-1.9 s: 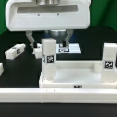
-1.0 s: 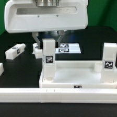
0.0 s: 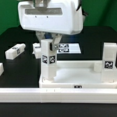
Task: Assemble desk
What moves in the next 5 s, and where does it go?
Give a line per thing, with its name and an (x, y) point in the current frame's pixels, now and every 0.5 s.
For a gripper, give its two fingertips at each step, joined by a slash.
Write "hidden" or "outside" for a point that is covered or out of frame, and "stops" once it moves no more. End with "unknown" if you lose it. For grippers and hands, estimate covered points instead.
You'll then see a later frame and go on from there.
gripper: (45, 48)/(52, 50) (42, 48)/(57, 50) (39, 49)/(62, 50) (38, 50)/(62, 49) (38, 51)/(59, 48) (44, 50)/(54, 49) (43, 50)/(54, 50) (44, 50)/(54, 50) (46, 50)/(53, 51) (42, 49)/(55, 52) (38, 50)/(61, 51)

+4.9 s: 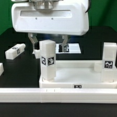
gripper: (38, 50)/(61, 51) (36, 50)/(61, 49) (36, 51)/(59, 48) (43, 50)/(53, 49) (42, 50)/(54, 50) (44, 50)/(54, 50) (44, 49)/(51, 51) (41, 49)/(54, 52) (36, 50)/(59, 51) (35, 50)/(60, 50) (35, 51)/(58, 49)

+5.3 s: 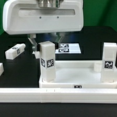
gripper: (38, 51)/(54, 49) (41, 51)/(51, 50) (40, 50)/(51, 50) (44, 50)/(53, 51) (47, 50)/(53, 52) (42, 49)/(59, 52) (38, 50)/(62, 51) (36, 51)/(61, 50) (38, 52)/(57, 50) (42, 51)/(53, 50) (42, 51)/(53, 52)

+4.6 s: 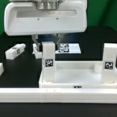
gripper: (42, 51)/(53, 50) (43, 51)/(53, 52) (45, 51)/(52, 52) (40, 50)/(57, 54) (37, 51)/(62, 52) (35, 52)/(60, 51) (35, 53)/(57, 50) (40, 53)/(52, 51) (40, 52)/(51, 51) (43, 52)/(54, 53) (46, 52)/(55, 53)

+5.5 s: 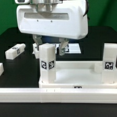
white desk leg: (48, 63) (48, 63) (48, 63) (48, 63) (47, 64) (46, 64) (45, 64) (44, 63) stops
white desk top: (79, 76) (79, 76) (79, 76) (79, 76) (77, 77) (76, 78) (76, 77) stops
white desk leg: (109, 63) (109, 63) (109, 63) (109, 63) (108, 65) (107, 65) (106, 65) stops
gripper: (43, 51)/(58, 54) (37, 52)/(62, 52) (34, 53)/(58, 51) (33, 54)/(53, 50) (39, 53)/(48, 51) (38, 52)/(50, 52) (39, 52)/(50, 52) (41, 51)/(50, 53) (39, 51)/(52, 53) (41, 40)/(58, 43) (49, 39)/(66, 42)

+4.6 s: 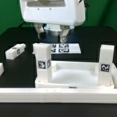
white desk leg: (44, 63) (44, 63) (44, 63) (44, 63) (44, 63) (44, 63) (44, 63) (44, 63) (44, 63) (42, 63) (40, 63)
white desk top: (75, 77) (75, 77) (75, 77) (75, 77) (75, 77) (75, 77) (75, 77) (75, 77) (75, 77) (72, 76) (68, 74)
white desk leg: (106, 65) (106, 65) (106, 65) (106, 65) (106, 65) (106, 65) (106, 65) (106, 65) (106, 65) (103, 62) (98, 59)
gripper: (45, 39)/(61, 42) (49, 39)/(66, 42) (59, 39)/(73, 42) (61, 39)/(73, 43) (67, 43)/(71, 49) (68, 48)/(70, 54) (65, 57)/(66, 65) (64, 63)/(65, 73) (64, 65)/(65, 71) (64, 67)/(64, 68) (56, 66)/(56, 66)

